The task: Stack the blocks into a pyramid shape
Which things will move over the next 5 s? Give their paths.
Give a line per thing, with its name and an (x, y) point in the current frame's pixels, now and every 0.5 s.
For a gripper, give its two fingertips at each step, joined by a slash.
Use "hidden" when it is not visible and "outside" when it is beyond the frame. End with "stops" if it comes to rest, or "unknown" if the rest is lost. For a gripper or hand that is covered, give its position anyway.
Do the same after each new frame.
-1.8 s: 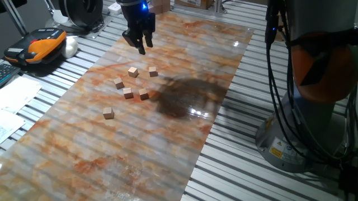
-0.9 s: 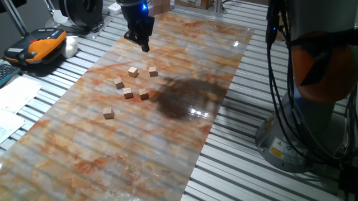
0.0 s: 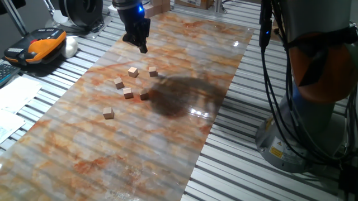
gripper: (144, 51)/(144, 51) (143, 55)/(143, 55) (141, 58)/(141, 58) (140, 63)/(140, 63) (142, 75)/(142, 75) (140, 78)/(140, 78) (140, 79)/(140, 79) (138, 81)/(140, 80) (138, 83)/(141, 81) (136, 87)/(142, 83) (135, 88)/(144, 84)

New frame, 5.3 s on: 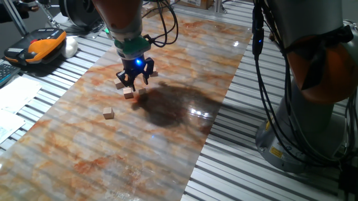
small wooden cube: (144, 94) (144, 94) (144, 94) (144, 94) (144, 94) (144, 94) (144, 94) (144, 94) (145, 91) (145, 87) (144, 85)
gripper: (134, 89)/(145, 83) (136, 92)/(147, 87) (136, 93)/(147, 88) (136, 94)/(147, 89) (136, 95)/(147, 89) (136, 95)/(147, 89) (137, 95)/(148, 90) (141, 96)/(148, 93) (141, 95)/(148, 92) (143, 89)/(149, 85) (141, 87)/(147, 84)

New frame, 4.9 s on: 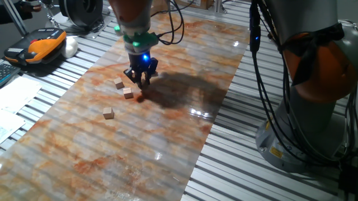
small wooden cube: (144, 85) (144, 84) (142, 82) (140, 81) (138, 79) (136, 78) stops
gripper: (142, 88)/(148, 85) (141, 86)/(147, 84) (139, 84)/(146, 82) (136, 83)/(143, 81) (135, 80)/(142, 80) (132, 78)/(139, 79) (131, 78)/(138, 80) (129, 76)/(134, 78) stops

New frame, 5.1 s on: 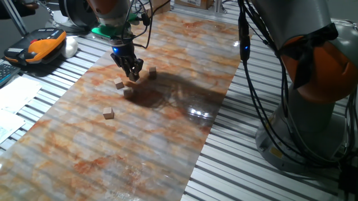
small wooden cube: (134, 77) (134, 77) (134, 77) (134, 77) (133, 77) (133, 77) (132, 76) (130, 74) (128, 73) stops
gripper: (130, 76)/(135, 78) (130, 76)/(136, 78) (130, 77)/(136, 79) (130, 77)/(136, 79) (130, 77)/(136, 79) (130, 77)/(136, 79) (130, 77)/(136, 79) (128, 76)/(134, 77) (124, 73)/(130, 75) stops

